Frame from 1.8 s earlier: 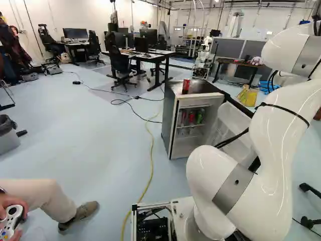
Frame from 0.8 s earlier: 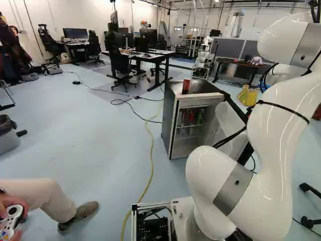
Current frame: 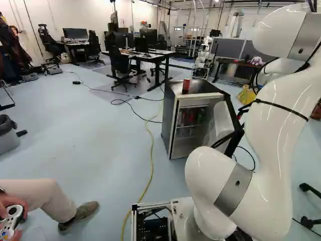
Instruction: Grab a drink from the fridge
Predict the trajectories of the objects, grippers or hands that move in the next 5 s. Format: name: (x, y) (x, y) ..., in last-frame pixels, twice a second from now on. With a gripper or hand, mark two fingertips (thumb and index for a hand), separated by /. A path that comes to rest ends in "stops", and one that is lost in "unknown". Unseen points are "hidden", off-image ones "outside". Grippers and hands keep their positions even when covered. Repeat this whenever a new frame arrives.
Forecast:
black mini fridge door: (221, 140) (217, 141) (212, 141) (207, 140) (204, 139) (201, 138) (200, 136) (198, 134) (198, 132) (198, 130) (198, 129)
robot's right gripper: (238, 121)/(260, 135) (233, 122)/(255, 135) (228, 122)/(250, 135) (221, 122)/(244, 134) (214, 121)/(236, 132) (206, 119)/(228, 129) (199, 118)/(220, 126) (193, 115)/(213, 122) (189, 112)/(208, 118) (185, 110)/(203, 115) (181, 109)/(199, 113)

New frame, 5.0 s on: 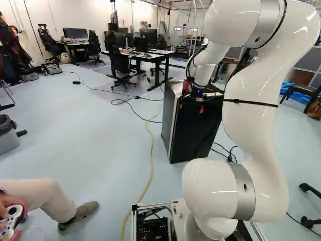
robot's right gripper: (181, 109)/(199, 113) (180, 108)/(198, 113) (180, 108)/(198, 113) (182, 109)/(200, 114) (184, 107)/(203, 111) (187, 101)/(206, 105) (190, 94)/(210, 97) (190, 84)/(210, 85) (187, 78)/(206, 77) (184, 79)/(203, 77) (183, 82)/(201, 81)

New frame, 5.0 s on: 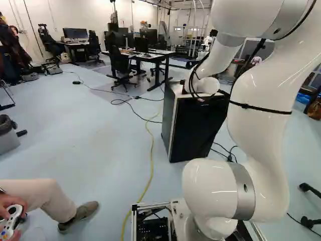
hand on the left: (8, 217)/(24, 215) (8, 217)/(24, 215) (8, 217)/(24, 215) (6, 218)/(24, 216) (4, 218)/(24, 216) (3, 219)/(24, 217) (3, 219)/(24, 217) (3, 219)/(24, 217) (15, 215)/(24, 218) (3, 210)/(12, 211) outside
hand on the right: (3, 224)/(20, 231) (2, 228)/(20, 231) (4, 224)/(20, 231) (3, 224)/(20, 231) (2, 228)/(20, 230) (1, 232)/(19, 230) (1, 232)/(18, 231) (5, 238)/(21, 232) (10, 234)/(21, 234) (1, 226)/(11, 232) outside
robot's right gripper: (183, 82)/(201, 81) (182, 84)/(199, 84) (181, 83)/(197, 84) (180, 83)/(196, 84) (179, 84)/(195, 85) (184, 84)/(189, 84) (184, 81)/(190, 81) (185, 77)/(191, 78) (185, 77)/(190, 78) (183, 78)/(189, 78) (181, 80)/(187, 80)

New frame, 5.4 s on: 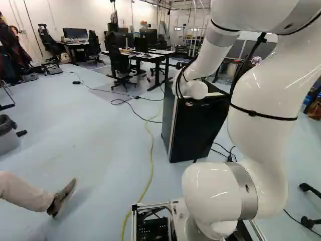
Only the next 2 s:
robot's right gripper: (178, 83)/(185, 83) (175, 90)/(182, 91) (173, 98)/(181, 98) (172, 104)/(180, 104) (172, 107)/(180, 107)

